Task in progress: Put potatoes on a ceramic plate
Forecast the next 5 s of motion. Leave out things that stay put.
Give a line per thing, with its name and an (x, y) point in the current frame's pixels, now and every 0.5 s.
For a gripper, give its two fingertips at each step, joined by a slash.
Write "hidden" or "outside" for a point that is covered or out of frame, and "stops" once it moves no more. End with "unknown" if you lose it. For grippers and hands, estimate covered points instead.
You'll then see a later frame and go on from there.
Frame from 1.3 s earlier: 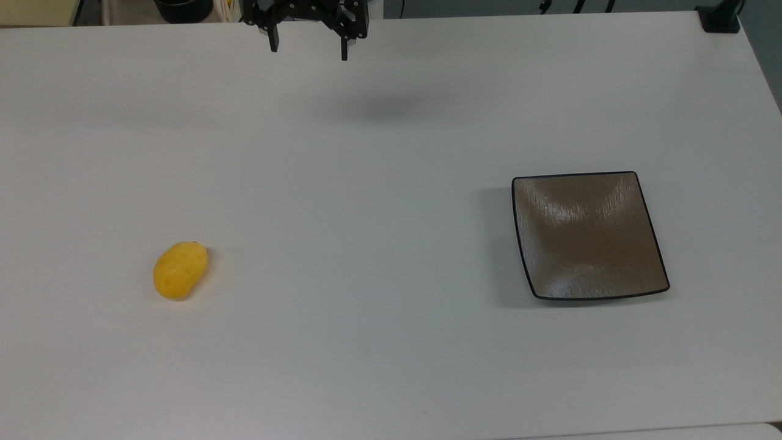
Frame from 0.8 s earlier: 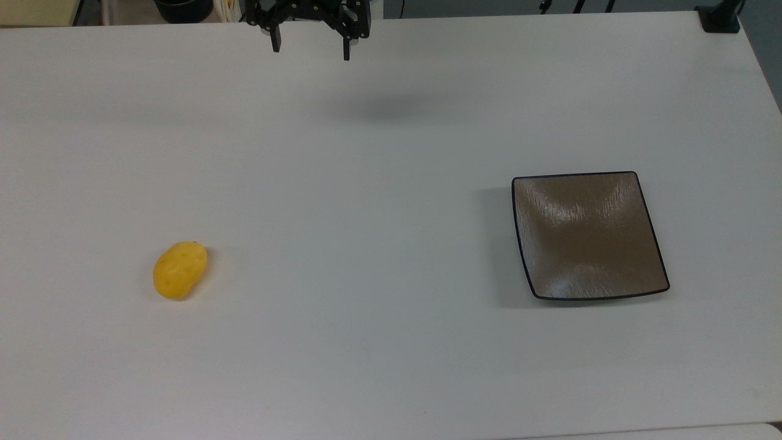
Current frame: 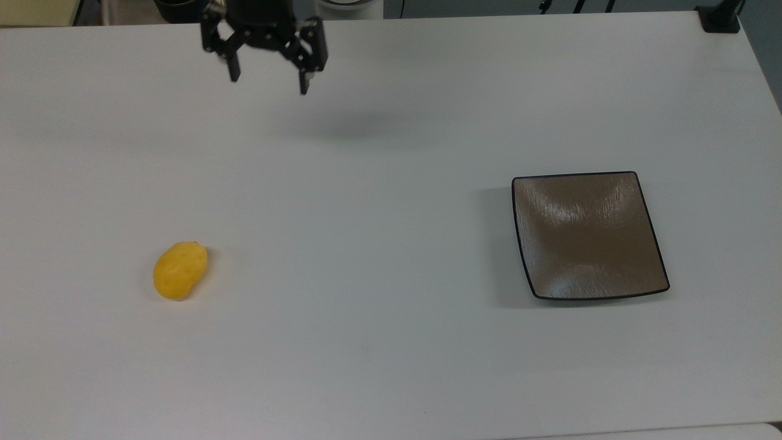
yellow potato: (181, 270) (181, 270) (181, 270) (181, 270) (178, 271) (170, 271) (164, 270) (157, 268) (248, 252) (372, 234) (481, 220)
gripper: (238, 80)/(301, 91) (170, 152)/(229, 168) (142, 199)/(197, 217) (131, 240)/(183, 259) (135, 259)/(186, 277) (140, 264)/(187, 279) (145, 269)/(179, 280) (139, 267)/(175, 279) (224, 251)/(262, 261) (358, 235)/(396, 243) (469, 215)/(509, 221)

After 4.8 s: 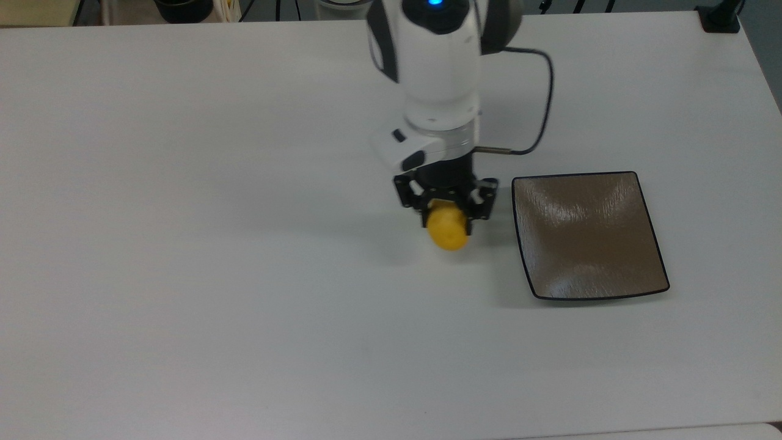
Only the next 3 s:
yellow potato: (447, 224) (526, 215) (594, 229) stops
gripper: (430, 224)/(468, 230) (505, 213)/(545, 218) (534, 218)/(590, 221) (525, 203)/(586, 207) (471, 154)/(528, 157) (376, 85)/(433, 84) (290, 56)/(350, 63)

